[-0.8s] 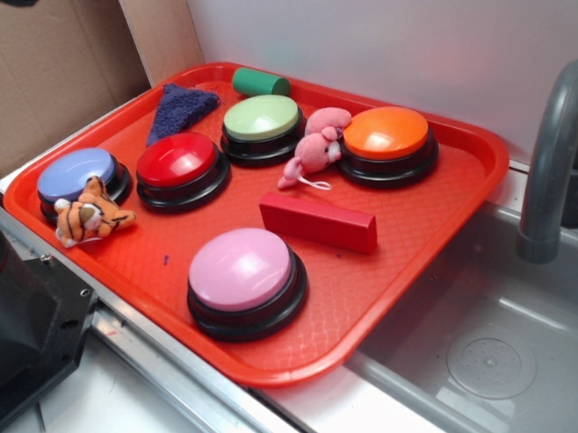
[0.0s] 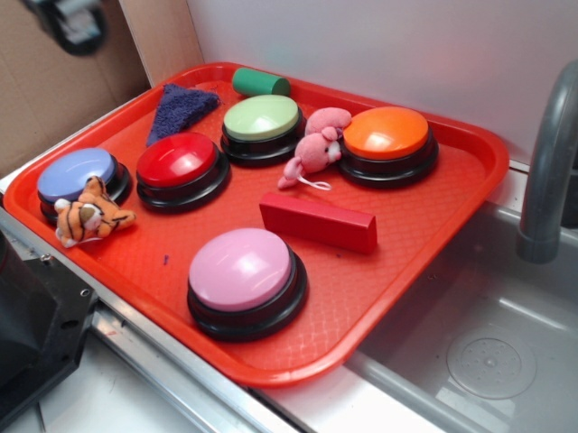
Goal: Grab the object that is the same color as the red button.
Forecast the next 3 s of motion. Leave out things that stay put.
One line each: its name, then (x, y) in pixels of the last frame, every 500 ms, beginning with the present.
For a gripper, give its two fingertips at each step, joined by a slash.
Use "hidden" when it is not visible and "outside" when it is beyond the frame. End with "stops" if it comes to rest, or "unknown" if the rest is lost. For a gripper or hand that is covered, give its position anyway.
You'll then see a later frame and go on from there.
red rectangular block: (318, 222) (318, 222) (318, 222) (318, 222) (318, 224) (294, 175) (279, 146)
robot's right gripper: (62, 17)/(93, 44) (221, 85)/(236, 130) (328, 148)/(333, 197) (361, 202)/(363, 255) (362, 230)/(363, 267) (352, 209)/(356, 238) (292, 101)/(308, 120)

